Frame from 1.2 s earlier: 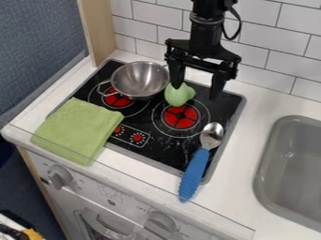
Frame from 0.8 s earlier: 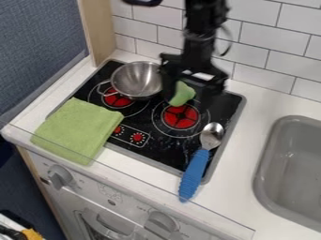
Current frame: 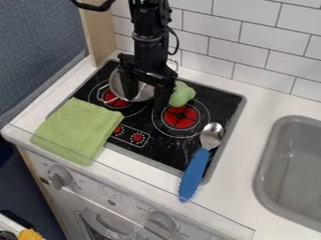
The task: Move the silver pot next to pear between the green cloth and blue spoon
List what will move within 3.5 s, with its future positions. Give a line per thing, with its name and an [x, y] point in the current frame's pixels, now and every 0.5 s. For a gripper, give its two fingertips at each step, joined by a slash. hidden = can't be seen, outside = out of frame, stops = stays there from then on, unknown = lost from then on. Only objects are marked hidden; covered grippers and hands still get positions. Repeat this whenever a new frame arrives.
silver pot: [137, 82] [135, 83] [129, 85] [111, 78] [118, 86] [146, 111] [147, 125] [149, 134]
green pear: [179, 94] [178, 92] [177, 89] [176, 84] [176, 87] hidden [176, 85] [176, 85]
black robot gripper: [130, 99]/[157, 112] [138, 99]/[157, 111] [140, 97]/[150, 105] [126, 81]/[132, 86] [135, 84]/[142, 89] [166, 115]/[173, 121] [169, 133]/[176, 139] [167, 143]/[181, 159]

